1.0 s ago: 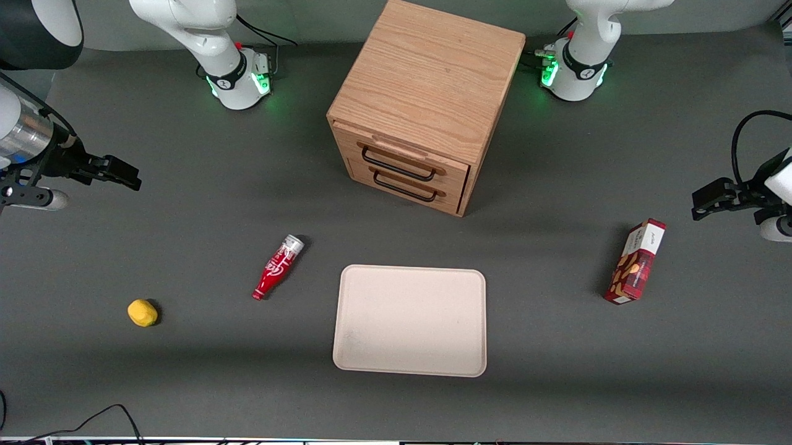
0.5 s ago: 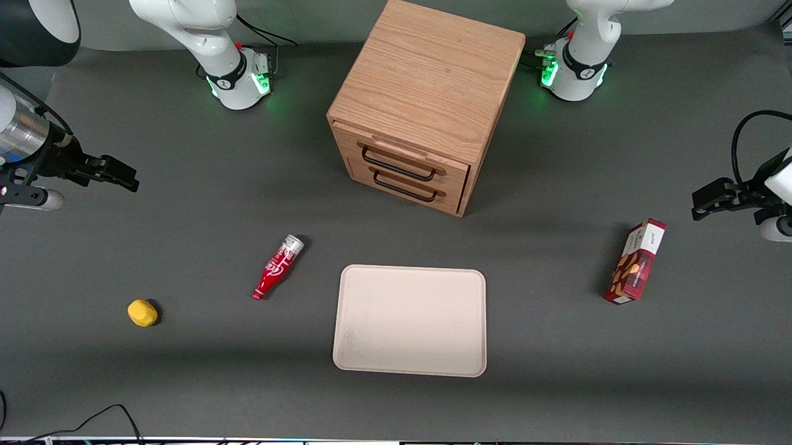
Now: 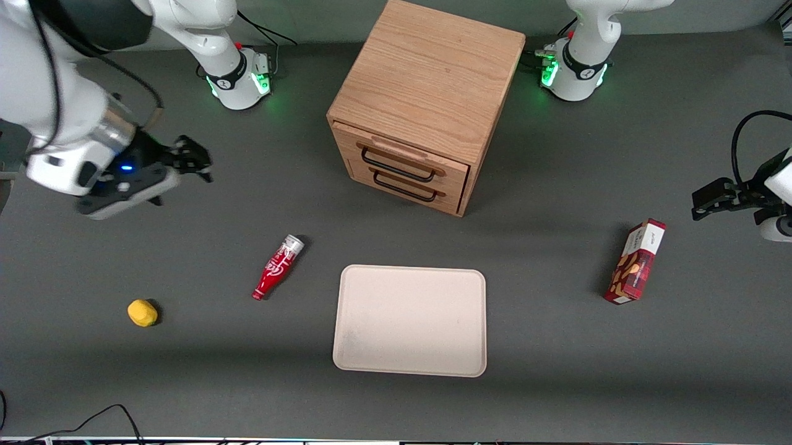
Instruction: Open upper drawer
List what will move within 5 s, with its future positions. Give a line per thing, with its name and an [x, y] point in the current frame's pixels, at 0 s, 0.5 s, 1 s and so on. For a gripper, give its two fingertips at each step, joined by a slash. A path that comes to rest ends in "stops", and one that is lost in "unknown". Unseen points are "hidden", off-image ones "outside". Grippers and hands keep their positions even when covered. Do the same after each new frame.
wooden upper drawer with black handle: [415, 119] [415, 119] [415, 119] [414, 119] [412, 125] [404, 143] [394, 169] [384, 194] [381, 200] stops
gripper: [164, 201]/[210, 179] [306, 199]/[333, 162] [362, 200]/[380, 163] [381, 200]/[395, 163] [377, 212]/[392, 175] [365, 232]/[382, 196] [348, 265]/[368, 229] [334, 289]/[355, 253] [328, 299]/[350, 263] [330, 299]/[353, 262] [215, 308]/[251, 273]

